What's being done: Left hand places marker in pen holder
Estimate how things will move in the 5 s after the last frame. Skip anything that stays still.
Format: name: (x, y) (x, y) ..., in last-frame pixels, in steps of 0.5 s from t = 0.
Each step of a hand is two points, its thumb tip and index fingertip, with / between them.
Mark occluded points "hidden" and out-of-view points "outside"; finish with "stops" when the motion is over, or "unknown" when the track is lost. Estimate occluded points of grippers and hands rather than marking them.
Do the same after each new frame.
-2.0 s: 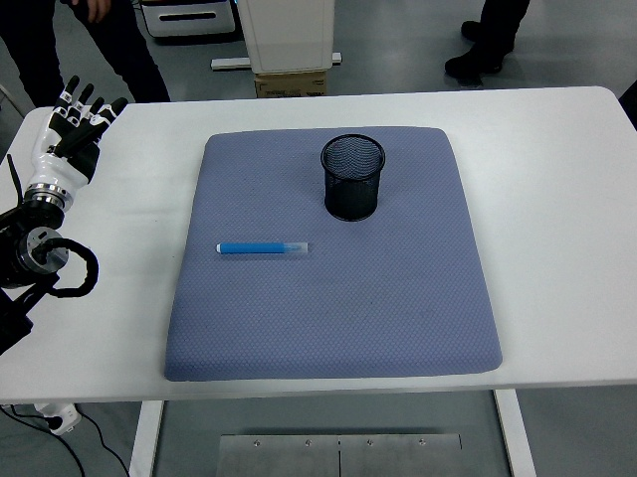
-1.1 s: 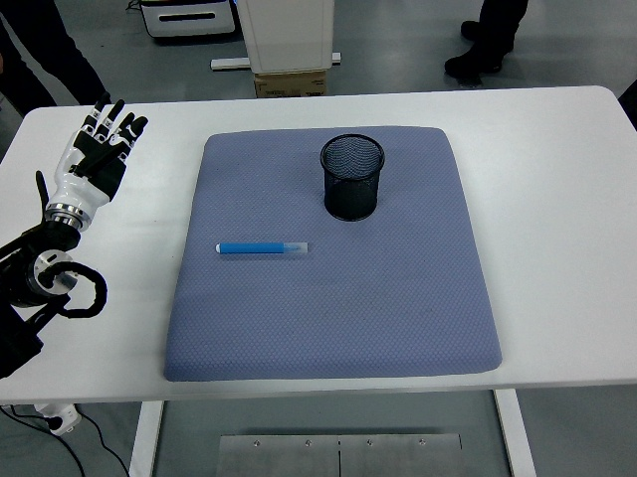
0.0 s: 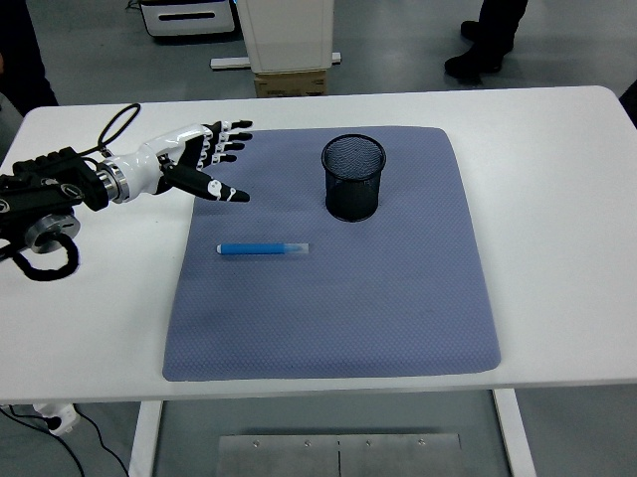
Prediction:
blue marker with clear cap: (262, 248) (262, 248) (262, 248) (262, 248) (262, 248) (262, 248) (261, 250) (261, 253) (264, 252) (273, 244) (278, 230)
black and white robot hand: (249, 198)/(237, 158) (229, 265)/(264, 200) (259, 279)/(297, 214) (272, 279)/(312, 212) (273, 281)/(315, 218) (268, 275)/(306, 230) (273, 267)/(298, 245) (276, 263)/(292, 251) (276, 263)/(289, 254) (279, 257)/(287, 252) (288, 243)/(295, 236)

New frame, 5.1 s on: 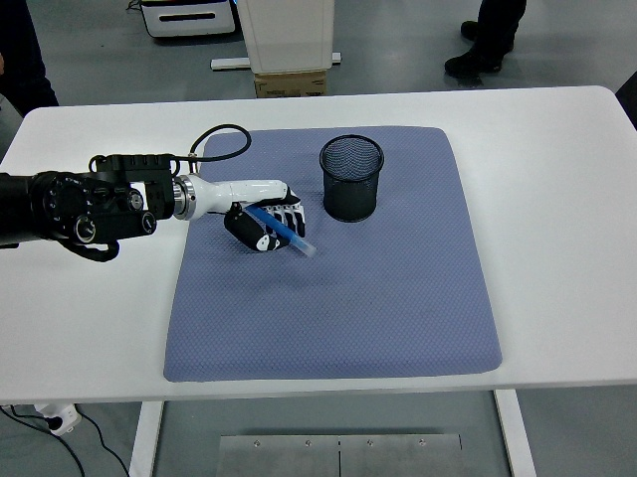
blue marker with clear cap: (279, 229) (287, 211) (284, 187) (293, 168) (323, 148) (359, 136) (379, 118) (385, 110) (383, 115) (364, 175) (344, 187)
black and white robot hand: (289, 241)/(296, 235) (298, 225)/(304, 216) (296, 200)/(301, 191) (306, 181)/(310, 171) (336, 161)/(342, 150) (372, 148)/(379, 137) (392, 126)/(397, 114) (396, 119)/(400, 109) (395, 114)/(399, 107) (397, 114)/(397, 102) (343, 60)/(317, 36)

